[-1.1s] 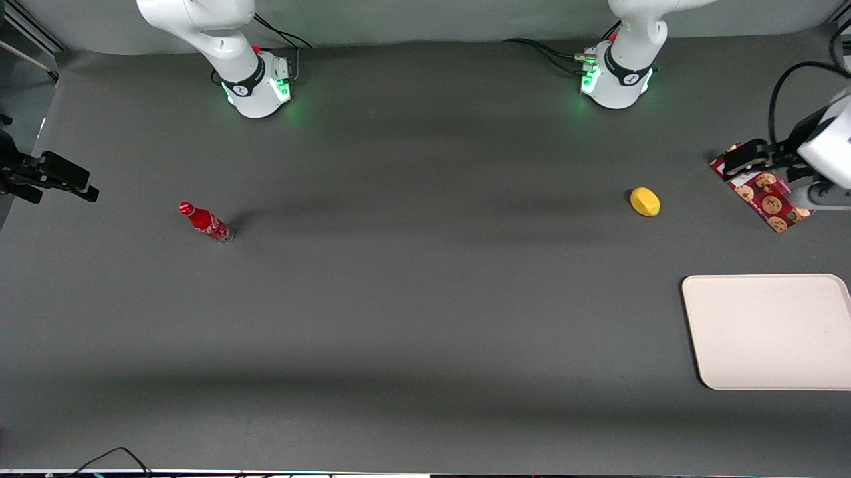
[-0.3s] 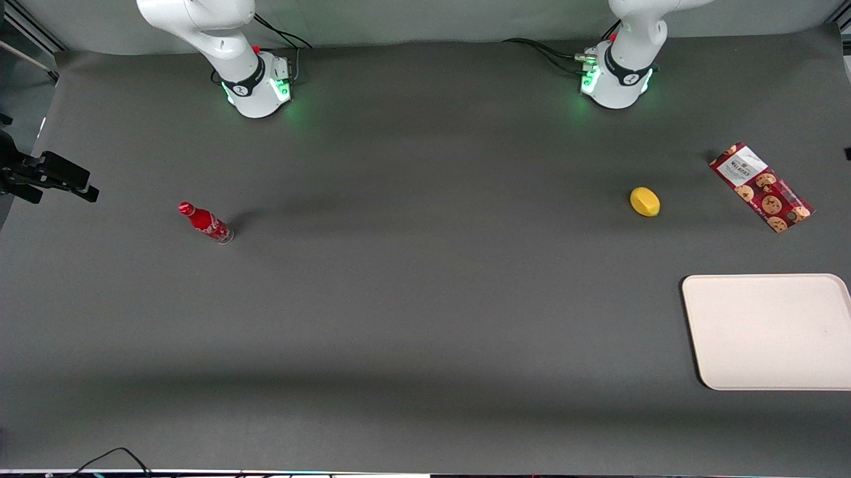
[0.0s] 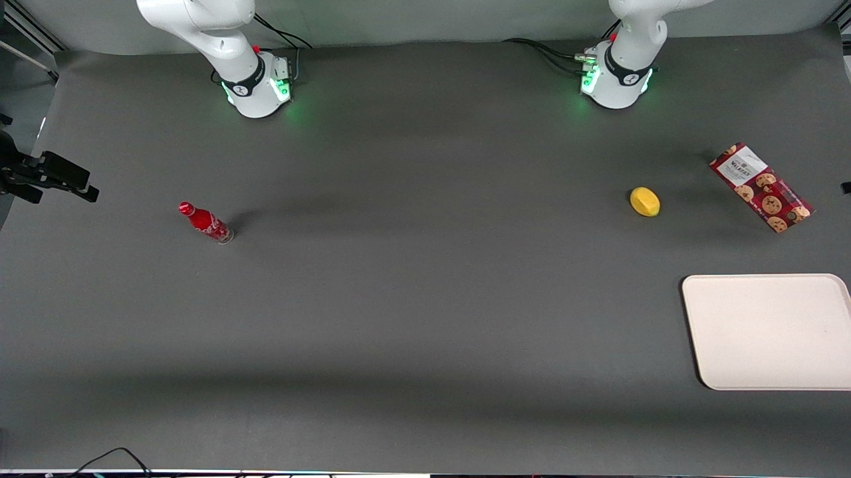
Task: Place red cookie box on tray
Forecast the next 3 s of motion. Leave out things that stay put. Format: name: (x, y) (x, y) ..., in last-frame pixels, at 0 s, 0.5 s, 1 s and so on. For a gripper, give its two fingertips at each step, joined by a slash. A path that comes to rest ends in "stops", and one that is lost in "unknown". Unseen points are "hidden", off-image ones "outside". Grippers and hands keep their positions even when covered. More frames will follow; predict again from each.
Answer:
red cookie box: (762, 187) (762, 187) (767, 187) (803, 195) (850, 240) (849, 305) (842, 328)
gripper: (842, 191)/outside (781, 209)/(821, 200) (771, 208)/(790, 205) (813, 216)/(822, 214) outside outside (835, 343)/outside

